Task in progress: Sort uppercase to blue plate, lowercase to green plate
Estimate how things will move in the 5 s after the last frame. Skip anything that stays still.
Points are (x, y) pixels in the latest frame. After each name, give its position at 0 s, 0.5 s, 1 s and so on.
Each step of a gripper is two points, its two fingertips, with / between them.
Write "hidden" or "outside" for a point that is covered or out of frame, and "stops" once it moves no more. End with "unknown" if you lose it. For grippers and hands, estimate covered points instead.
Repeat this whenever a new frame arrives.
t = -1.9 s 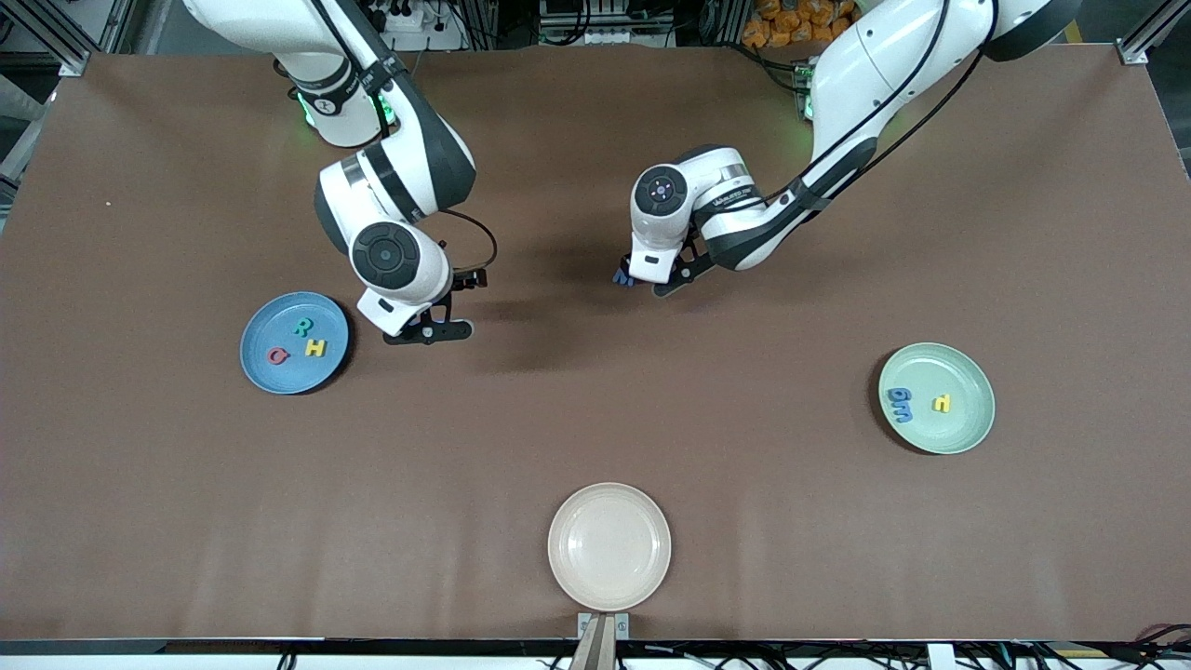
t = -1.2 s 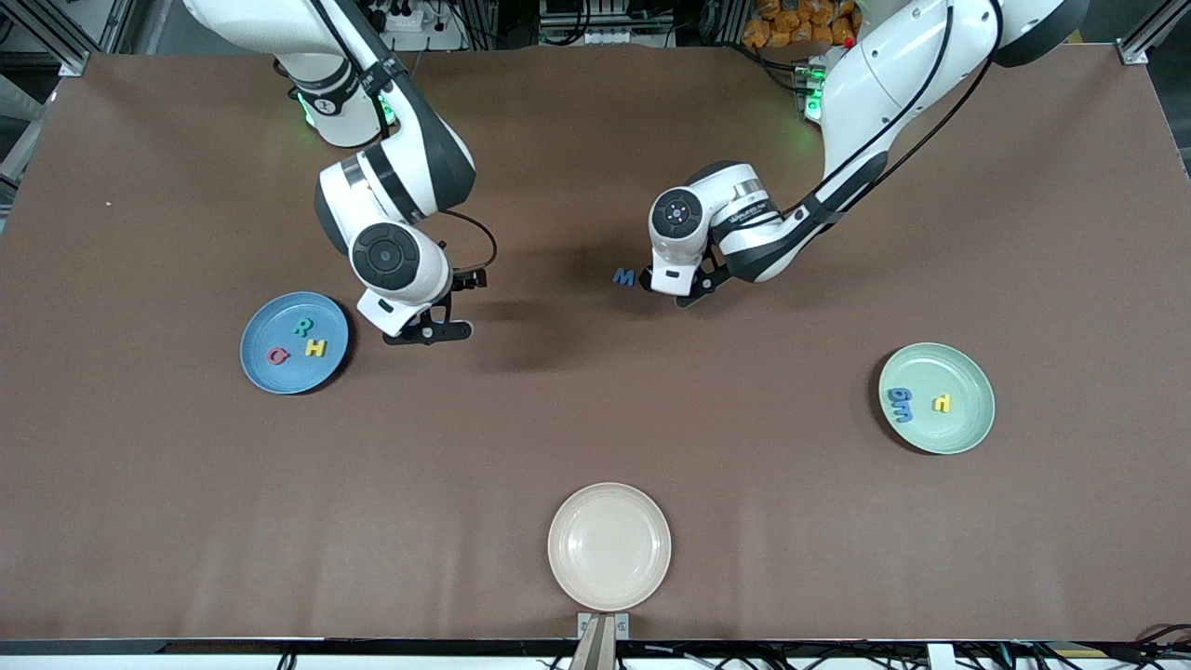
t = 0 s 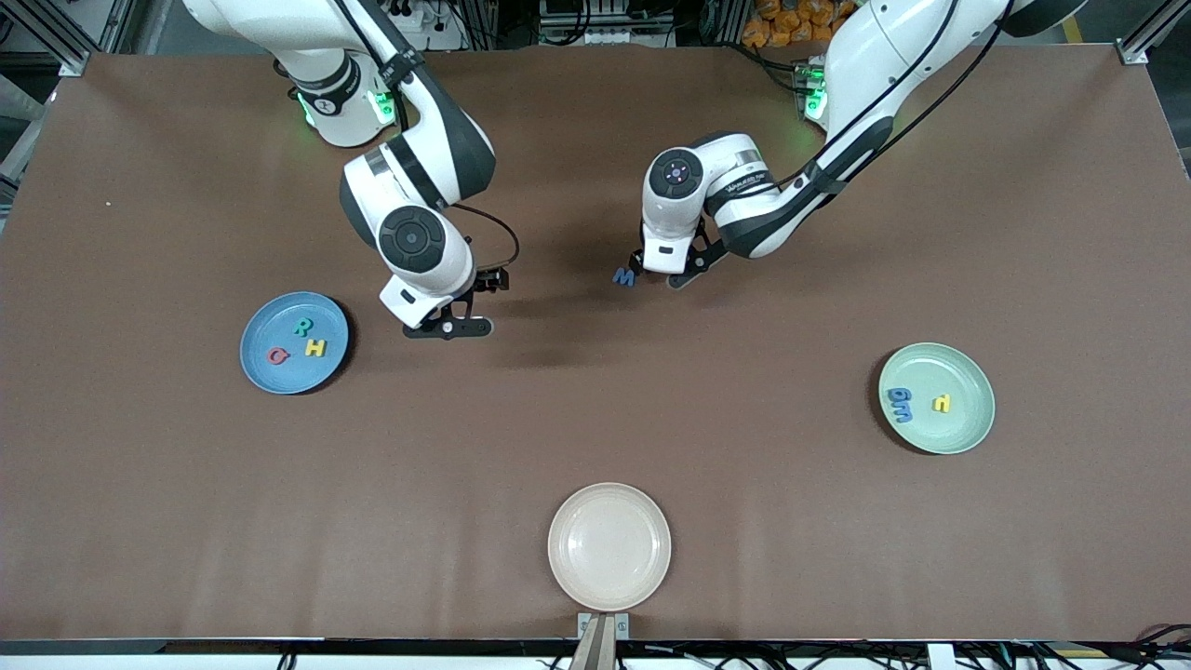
red letter w: hidden (668, 259) (668, 259) hidden hidden hidden hidden hidden hidden (927, 400) (927, 401)
robot's left gripper: (646, 268)/(682, 242) (654, 260)/(687, 232) (648, 264)/(680, 236) (653, 269)/(685, 241) (651, 267)/(683, 240) (656, 262)/(671, 249) (665, 270)/(678, 257) (744, 334)/(753, 318) (886, 396)/(893, 378) (944, 404)/(953, 383) (934, 413)/(951, 370)
robot's right gripper: (438, 288)/(490, 287) (481, 284)/(532, 288) (534, 301)/(583, 306) (558, 321)/(604, 318) (579, 316)/(626, 307) (569, 322)/(615, 307) (568, 322)/(608, 295) (589, 306)/(617, 269) (603, 294)/(626, 257) (617, 292)/(638, 255) (622, 290)/(641, 255)

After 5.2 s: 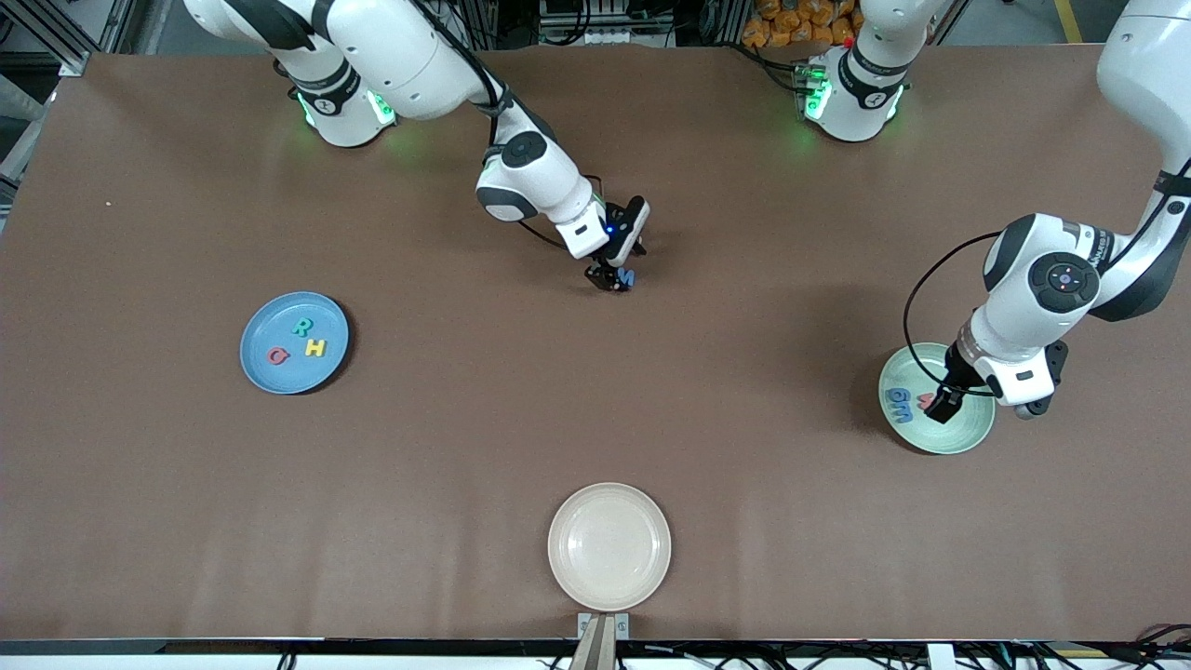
blue letter M: (623, 277) (623, 277) (625, 276) (625, 275) (624, 280) (589, 302) (545, 329) (501, 356) (427, 352) (348, 344) (272, 337)
robot's left gripper: (933, 414)/(950, 371) (924, 414)/(942, 372) (924, 414)/(942, 372) (924, 415)/(943, 373) (926, 417)/(944, 374) (924, 418)/(943, 376) (923, 420)/(943, 377) (960, 425)/(983, 382) (954, 416)/(981, 372) (947, 385)/(985, 345) (939, 364)/(985, 330)
robot's right gripper: (624, 290)/(641, 257) (627, 290)/(640, 263) (629, 289)/(637, 272) (630, 288)/(637, 273) (629, 291)/(637, 276) (618, 314)/(626, 299) (564, 356)/(575, 342) (503, 372)/(517, 359) (391, 383)/(407, 372) (284, 374)/(301, 363) (263, 352)/(280, 342)

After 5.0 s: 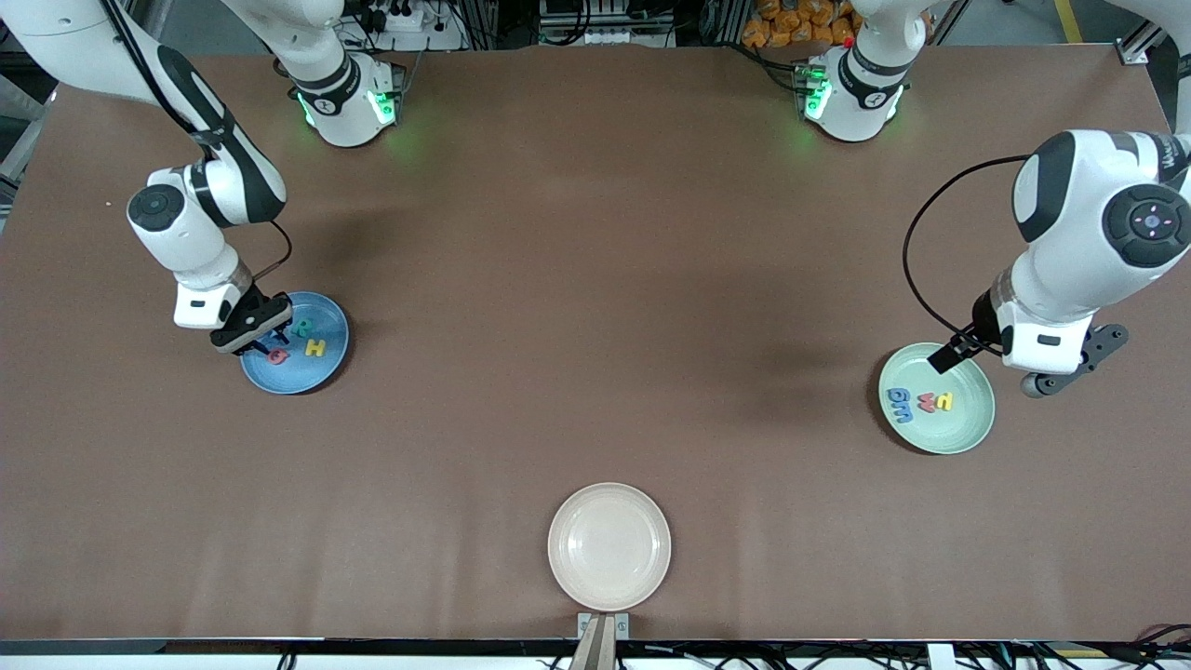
robot's left gripper: (938, 364)/(985, 330) (975, 338)/(1031, 314) (1022, 293)/(1094, 282) (1040, 247)/(1121, 243) (1007, 230)/(1090, 231) (1009, 231)/(1092, 229) (1004, 247)/(1083, 243) (970, 254)/(1048, 251) (975, 260)/(1053, 257) (981, 274)/(1060, 271) (981, 274)/(1060, 271)
robot's right gripper: (263, 353)/(280, 342) (253, 352)/(286, 332) (272, 342)/(308, 326) (240, 303)/(291, 292) (123, 268)/(194, 261) (91, 249)/(169, 253) (93, 261)/(168, 264) (93, 257)/(169, 260) stops

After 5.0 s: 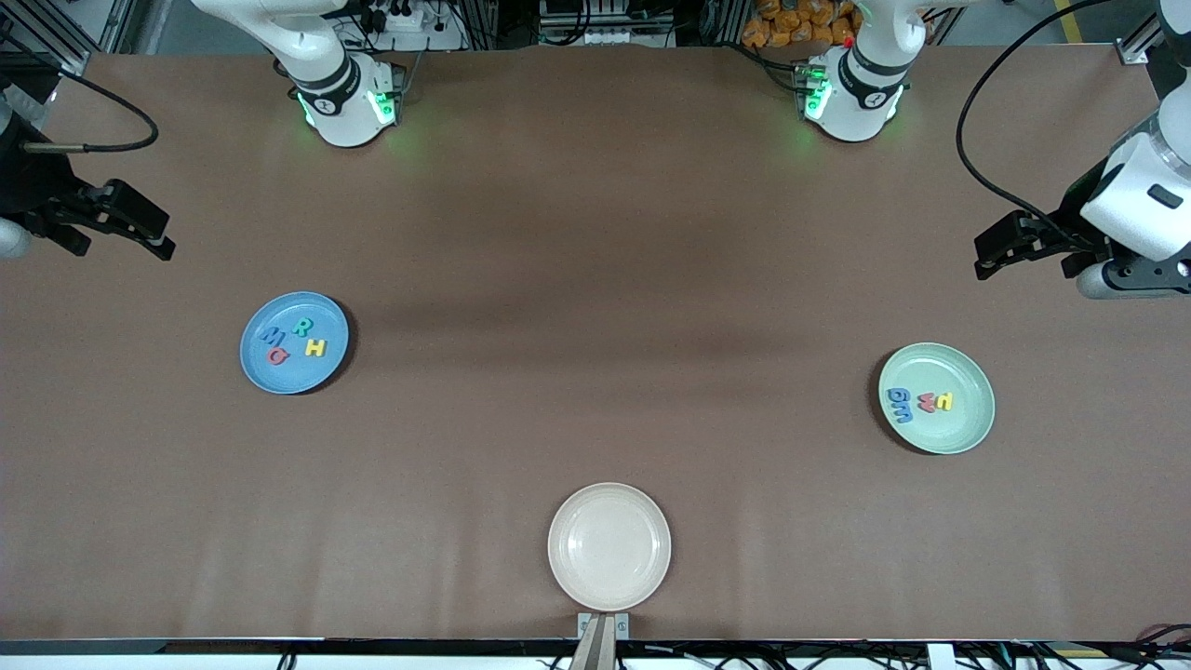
robot's right gripper: (92, 250)/(169, 254) (95, 251)/(173, 255) (96, 252)/(174, 256) (97, 253)/(174, 257) (101, 254)/(178, 257) (103, 255)/(180, 258) (96, 258)/(172, 263) (94, 253)/(168, 260) (113, 254)/(186, 260) stops

